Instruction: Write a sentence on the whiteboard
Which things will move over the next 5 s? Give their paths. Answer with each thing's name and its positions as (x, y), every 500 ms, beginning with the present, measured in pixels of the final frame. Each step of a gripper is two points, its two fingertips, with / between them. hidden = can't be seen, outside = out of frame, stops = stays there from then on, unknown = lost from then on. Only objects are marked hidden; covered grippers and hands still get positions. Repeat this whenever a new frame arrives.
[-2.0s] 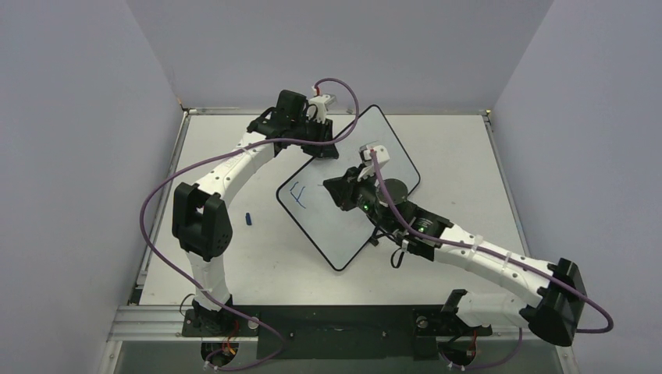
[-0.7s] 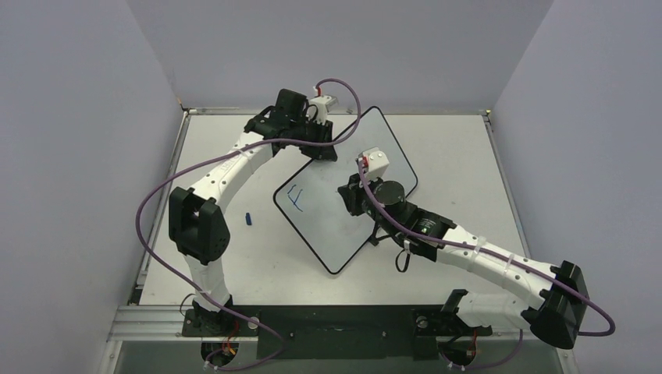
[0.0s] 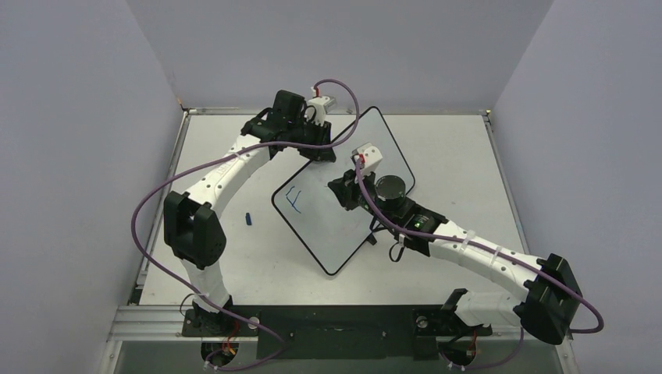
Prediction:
robot's right gripper: (330, 182)/(333, 181) (318, 189)/(321, 187) (313, 186)/(316, 184) (312, 180)/(315, 179) (309, 183)/(312, 181) (307, 189)/(310, 187) (312, 192)/(314, 190) (316, 190)/(319, 188) (316, 182)/(319, 181) (312, 179)/(315, 178) (310, 179)/(313, 177)

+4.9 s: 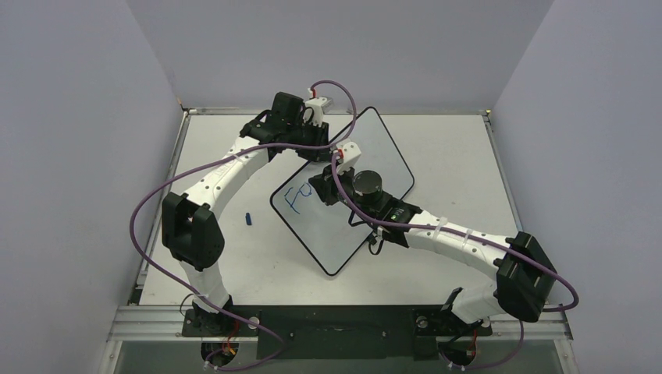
robot's right gripper: (310, 179)/(313, 177) (315, 183)/(319, 182) (323, 187)/(327, 185) (325, 175)/(329, 173) (319, 176)/(322, 174) (315, 173)/(319, 172) (316, 174)/(319, 173) (323, 183)/(326, 181) (331, 187)/(334, 186) (319, 172)/(322, 170) (311, 171)/(315, 169)

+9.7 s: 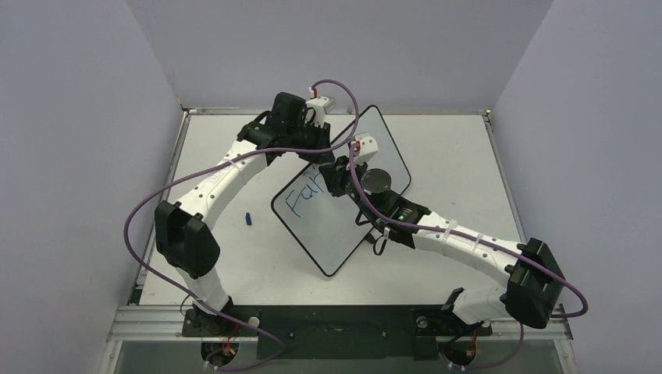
robot's right gripper: (321, 167)/(325, 166) (329, 178)/(332, 177) (331, 179)/(335, 178) (337, 175)/(341, 175) (341, 169)/(345, 168) (356, 169)/(360, 168) (359, 173)/(362, 172) (356, 177)/(360, 176) (353, 193)/(356, 191) (346, 193)/(349, 191) (346, 153)/(350, 152)

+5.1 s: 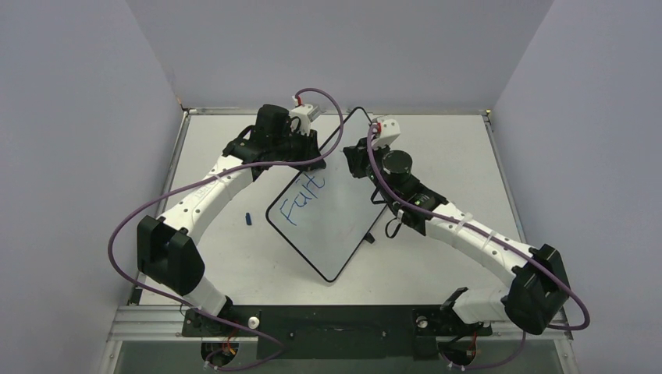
blue marker: hidden hidden hidden (345, 150) (346, 156) (350, 168) (352, 176) (349, 176) (347, 166) (344, 161) (342, 162)
robot's right gripper: (346, 148)/(350, 147) (343, 145)/(346, 144) (337, 141)/(340, 140) (335, 142)/(338, 141) (338, 151)/(341, 150) (344, 163)/(347, 162) (346, 172)/(349, 171) (341, 170)/(344, 169) (342, 157)/(345, 156) (337, 154)/(341, 153) (336, 157)/(339, 156)

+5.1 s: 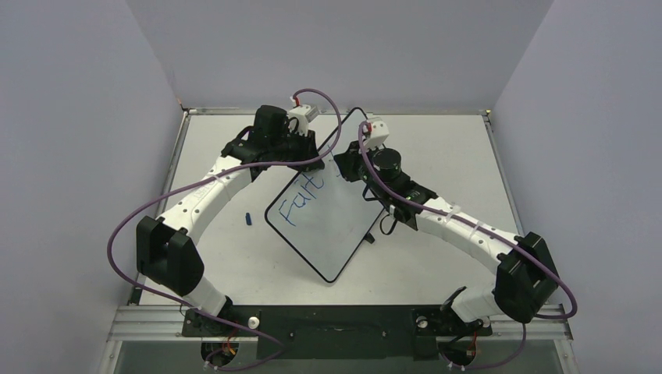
robot's right gripper: (336, 156)/(340, 155) (340, 149)/(344, 148) (348, 142)/(351, 141) (361, 141)/(364, 141) (361, 145)/(365, 145) (356, 148)/(360, 147) (354, 150)/(357, 149) (349, 153)/(352, 153) (344, 157)/(347, 155) (343, 156)/(346, 155) (344, 150)/(347, 149)

